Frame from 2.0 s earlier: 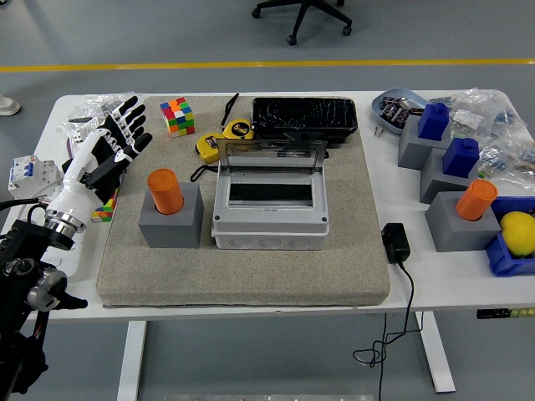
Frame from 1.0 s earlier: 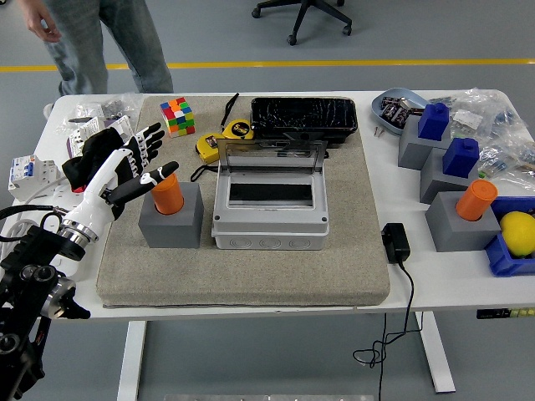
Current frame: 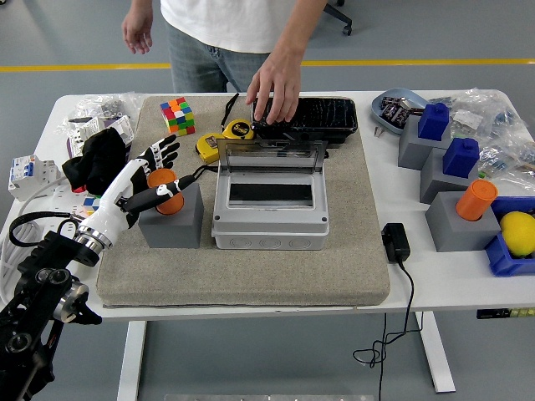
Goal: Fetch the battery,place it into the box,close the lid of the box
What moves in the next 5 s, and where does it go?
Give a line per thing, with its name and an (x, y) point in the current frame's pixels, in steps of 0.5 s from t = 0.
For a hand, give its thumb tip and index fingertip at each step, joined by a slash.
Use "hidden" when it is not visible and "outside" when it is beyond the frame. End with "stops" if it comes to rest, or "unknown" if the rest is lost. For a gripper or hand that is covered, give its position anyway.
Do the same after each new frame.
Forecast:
orange cylindrical battery: (166, 195) (166, 195) (166, 195) (166, 195) (167, 195) (167, 195) (165, 195) (162, 192) (162, 186) (162, 163) (195, 146)
black and white robot hand: (193, 178)/(175, 137) (197, 189)/(174, 137) (199, 192)/(175, 141) (201, 192)/(183, 150) (204, 192)/(188, 163) (205, 191)/(186, 175) (204, 189)/(183, 177) (201, 184)/(177, 175) (202, 171)/(176, 165) (208, 149)/(181, 142) (253, 147)/(222, 125)
human hand on the left: (148, 43)/(144, 53) (186, 44)/(186, 53) (201, 51)/(201, 58) (201, 56)/(201, 63) stops
human hand on the right: (248, 102)/(257, 119) (252, 120)/(254, 149) (254, 128)/(253, 160) stops

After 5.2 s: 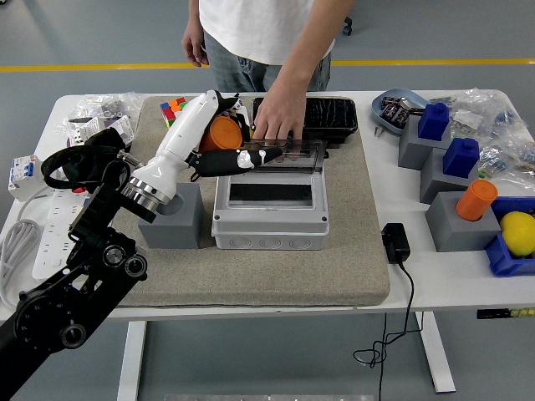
orange cylindrical battery: (218, 143) (266, 164) (284, 184) (277, 184) (271, 183) (270, 184) (273, 193) (275, 194) (277, 192) (278, 195) (281, 194)
black and white robot hand: (280, 152)/(247, 122) (328, 178)/(297, 150) (345, 199)/(317, 172) (335, 195)/(310, 171) (328, 193)/(303, 169) (327, 196)/(301, 170) (330, 209)/(312, 179) (346, 218)/(345, 179) (373, 208)/(381, 174) (324, 116)/(353, 110) (233, 46)/(271, 52)
human hand on the right: (254, 128)/(253, 161) (254, 128)/(253, 161) (254, 128)/(252, 160) (255, 127)/(252, 160) (255, 126)/(252, 160) (255, 125)/(252, 160) (255, 126)/(252, 160) (256, 125)/(253, 159) (281, 130)/(279, 157) (339, 164)/(352, 181) (286, 181)/(304, 207)

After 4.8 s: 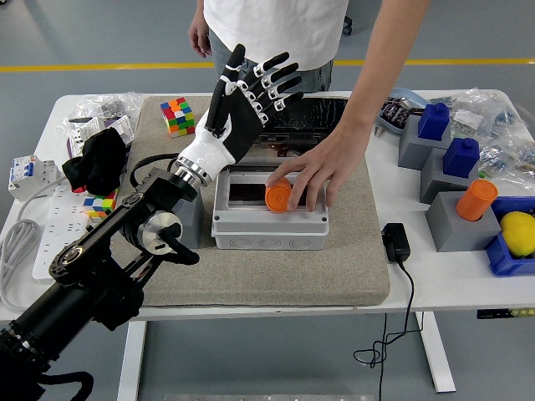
transparent hinged box lid: (272, 151) (272, 151) (272, 151) (272, 151) (272, 152) (272, 152) (272, 153) (272, 158) (273, 167) (272, 187) (272, 189)
black and white robot hand: (241, 47)/(288, 55) (222, 44)/(245, 48) (287, 76)/(283, 72) (312, 138)/(290, 103) (292, 146)/(270, 109) (299, 152)/(279, 122) (294, 163)/(274, 132) (295, 178)/(275, 144) (297, 192)/(278, 157) (301, 212)/(285, 183) (285, 176)/(269, 152)
human hand on the left: (206, 50)/(205, 58) (206, 50)/(206, 58) (205, 54)/(204, 62) (202, 56)/(202, 64) (201, 55)/(201, 63) (201, 55)/(201, 63) (201, 55)/(201, 63) (201, 56)/(201, 63) (204, 57)/(204, 64) (201, 55)/(201, 63) (163, 23)/(161, 32)
human hand on the right: (268, 184)/(291, 209) (313, 178)/(323, 204) (282, 138)/(280, 149) (273, 139)/(273, 162) (273, 138)/(273, 162) (273, 138)/(273, 162) (273, 136)/(274, 159) (272, 134)/(281, 152) (274, 147)/(288, 160) (270, 138)/(273, 160) (267, 139)/(273, 162)

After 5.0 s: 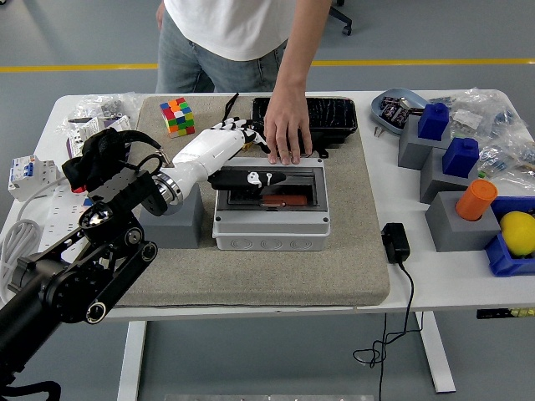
black and white robot hand: (285, 176)/(269, 152) (197, 94)/(206, 86) (71, 78)/(124, 80) (9, 95)/(36, 85) (1, 143)/(10, 114) (2, 122)/(2, 108) (1, 110)/(0, 100) outside (0, 104)/(2, 90) (0, 100)/(5, 96) (7, 98)/(2, 95)
human hand on the right: (267, 139)/(273, 162) (80, 52)/(89, 60) outside outside outside outside outside outside outside outside outside

